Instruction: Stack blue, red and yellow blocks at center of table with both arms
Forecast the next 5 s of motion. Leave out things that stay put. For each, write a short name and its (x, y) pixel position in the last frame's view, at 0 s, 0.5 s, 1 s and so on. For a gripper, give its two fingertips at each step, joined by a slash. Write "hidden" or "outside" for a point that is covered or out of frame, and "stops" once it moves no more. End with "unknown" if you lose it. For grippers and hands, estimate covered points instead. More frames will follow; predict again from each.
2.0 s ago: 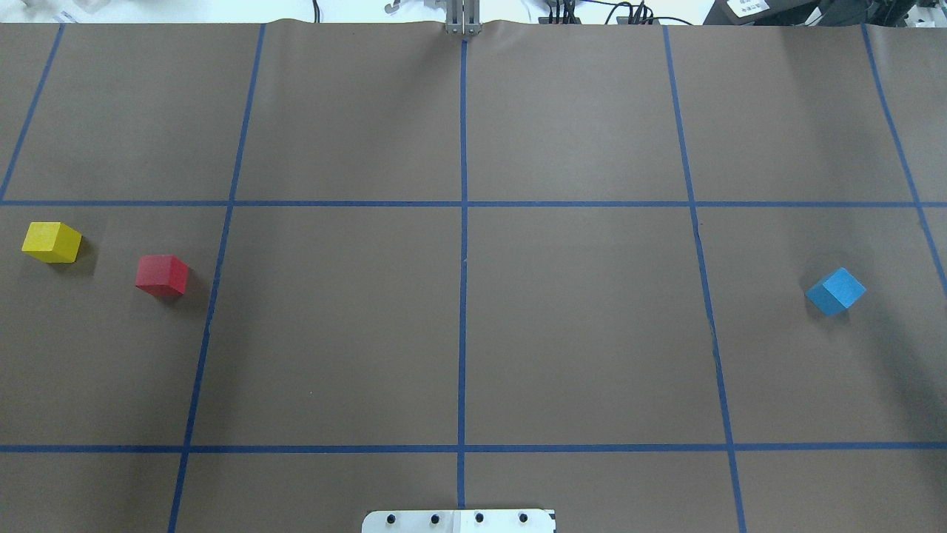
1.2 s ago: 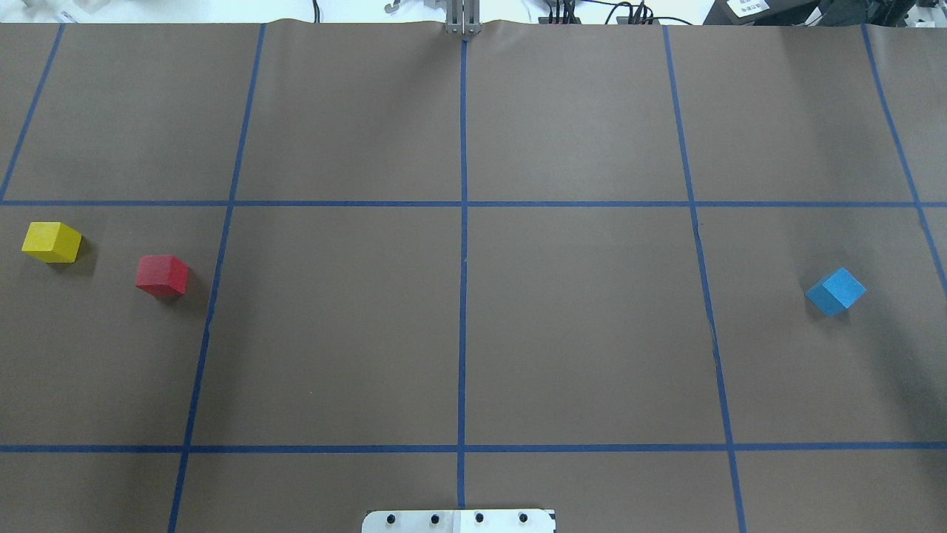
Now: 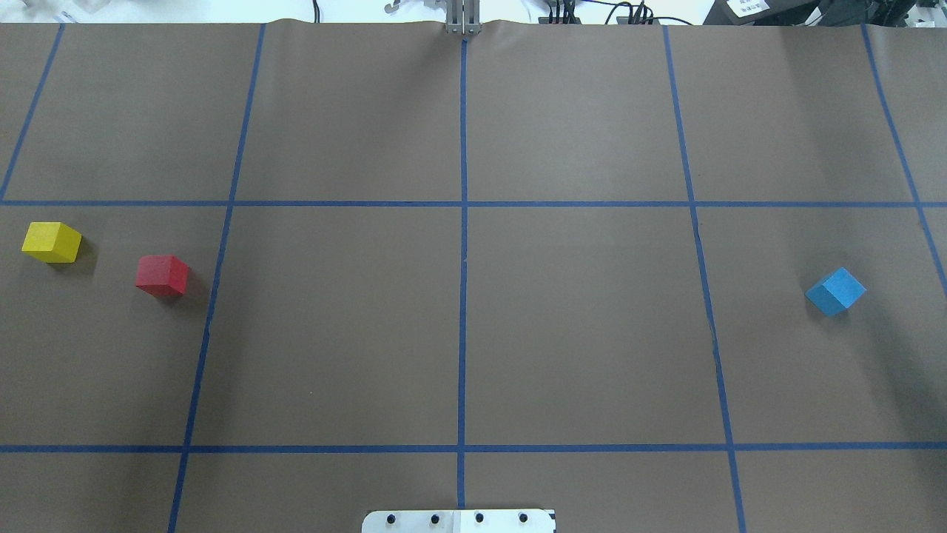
blue block: (836, 292) (836, 292) (836, 292) (836, 292) (836, 292) (836, 292) (835, 292) (834, 292) (827, 286) (778, 260) (654, 244)
robot's right gripper: outside (943, 239)/outside (892, 261)/(942, 246) (865, 289)/(908, 264) (845, 305)/(884, 277) (836, 303)/(872, 275) (834, 308)/(868, 280) (828, 308)/(860, 282) (822, 300)/(842, 284) (776, 270)/(801, 257) (639, 251)/(669, 247)

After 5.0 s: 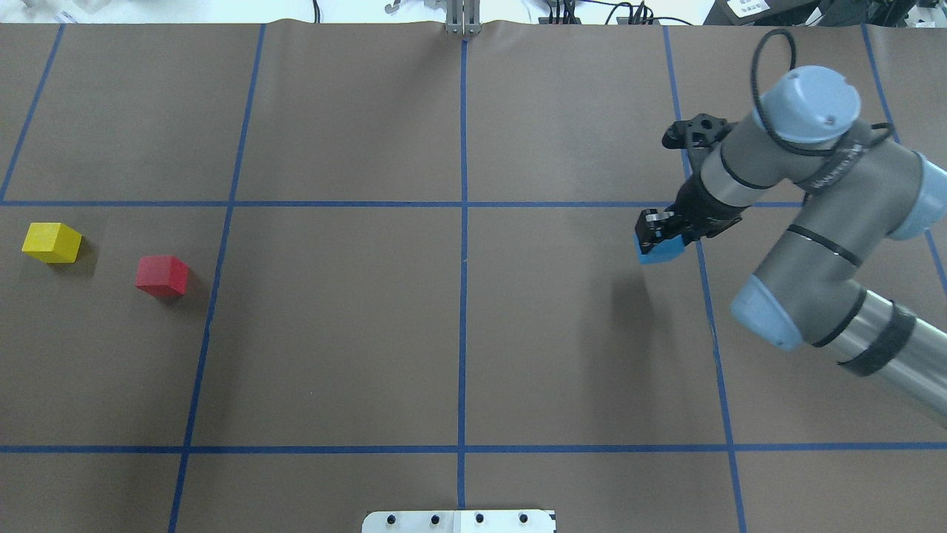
blue block: (660, 243) (566, 254) (496, 259) (484, 257) (476, 256) (472, 257) stops
robot's right gripper: (649, 251)/(679, 247) (530, 260)/(562, 259) (479, 266)/(510, 266) (466, 263)/(497, 263) (462, 264)/(493, 264) (456, 265)/(487, 265) (454, 266)/(484, 265) (449, 264)/(480, 264) (449, 263)/(481, 263) (437, 248)/(491, 250) (479, 228)/(535, 232)

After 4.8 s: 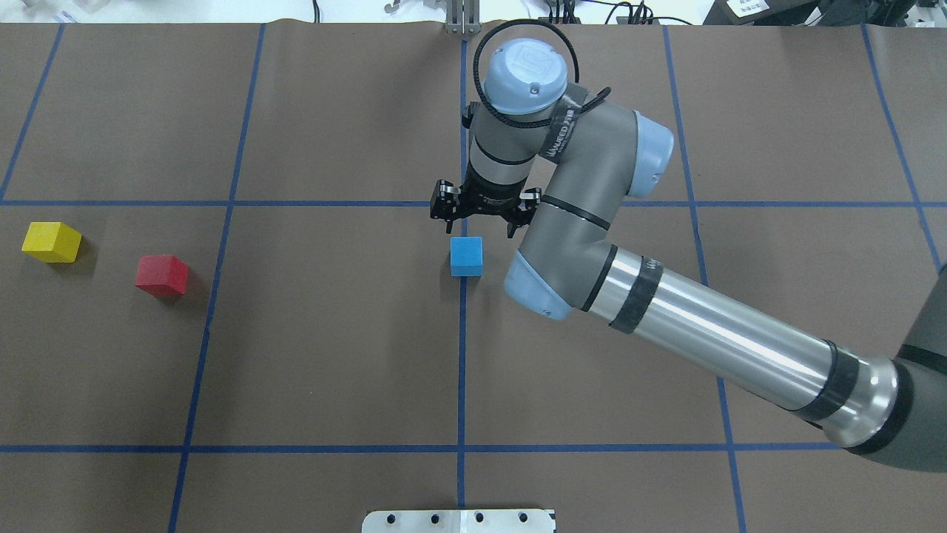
red block: (161, 275) (161, 275) (161, 275) (161, 275) (161, 275) (161, 275) (167, 272) (199, 257) (287, 227) (407, 214) (450, 220)
robot's left gripper: outside outside (67, 260)/(124, 261) (116, 271)/(170, 275) (127, 275)/(180, 278) (135, 276)/(188, 279) (147, 281)/(185, 283) (188, 259)/(220, 260) (297, 229)/(330, 231) (392, 220)/(427, 221) (436, 227)/(469, 228)
robot's right gripper: (452, 232)/(507, 236) (556, 227)/(612, 229) (655, 236)/(711, 233) (676, 238)/(732, 234) (678, 240)/(734, 236) (678, 241)/(734, 237) (679, 241)/(735, 237) (681, 240)/(737, 236) (724, 236)/(780, 230) (758, 233)/(815, 227) (766, 233)/(823, 228)

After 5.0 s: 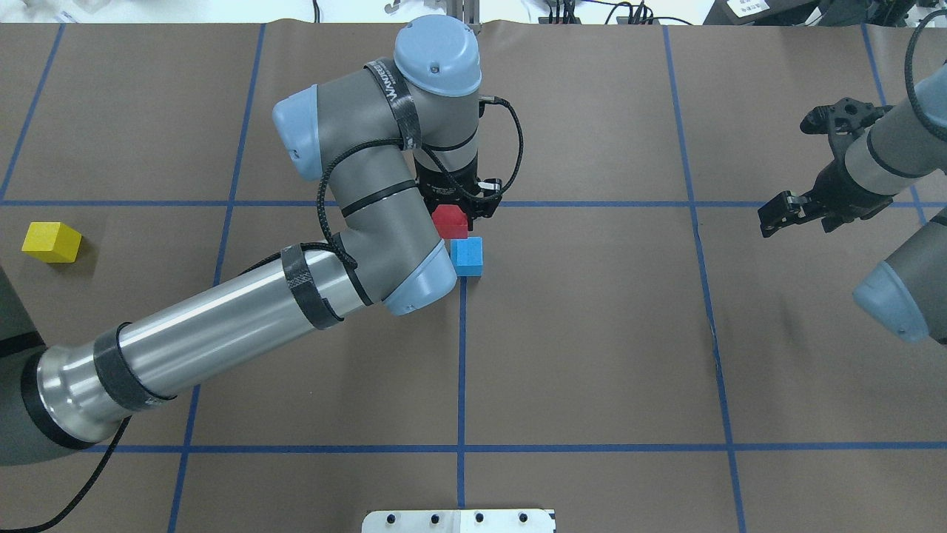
red block: (450, 219) (458, 232) (463, 239) stops
robot's left gripper: (434, 225)/(468, 226) (444, 242)/(477, 245) (447, 245)/(480, 247) stops

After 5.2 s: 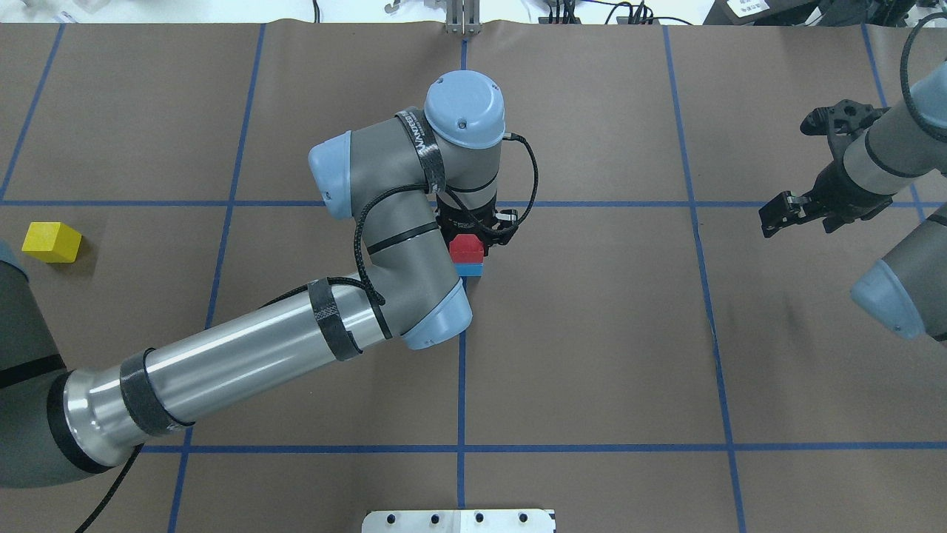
yellow block: (52, 241) (52, 241) (52, 241) hidden hidden (52, 241) (52, 241) (52, 241) (55, 240) (83, 228) (199, 196)
robot's left gripper: (451, 250)/(484, 251) (439, 248)/(492, 250) (431, 243)/(489, 245) (293, 221)/(354, 232) (93, 200)/(152, 215) (34, 220)/(85, 231) (23, 232)/(74, 240) (18, 238)/(70, 244) (35, 239)/(71, 242) (75, 222)/(105, 221) (201, 192)/(235, 191)

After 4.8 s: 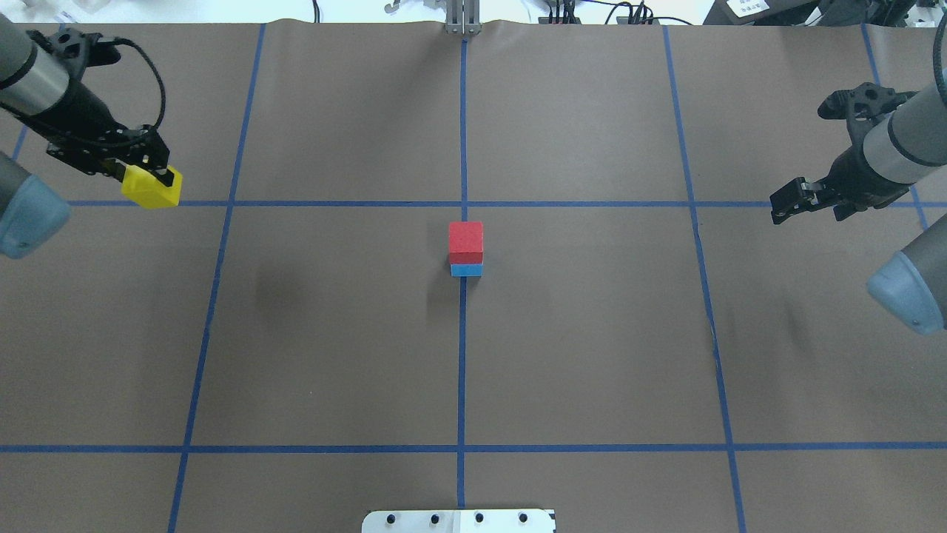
yellow block: (152, 185) (292, 217) (358, 221) (419, 223) (465, 225) stops
robot's left gripper: (143, 187)/(174, 185) (307, 222)/(343, 222) (408, 234)/(444, 232) (441, 223)/(476, 222) (447, 225)/(482, 223) stops

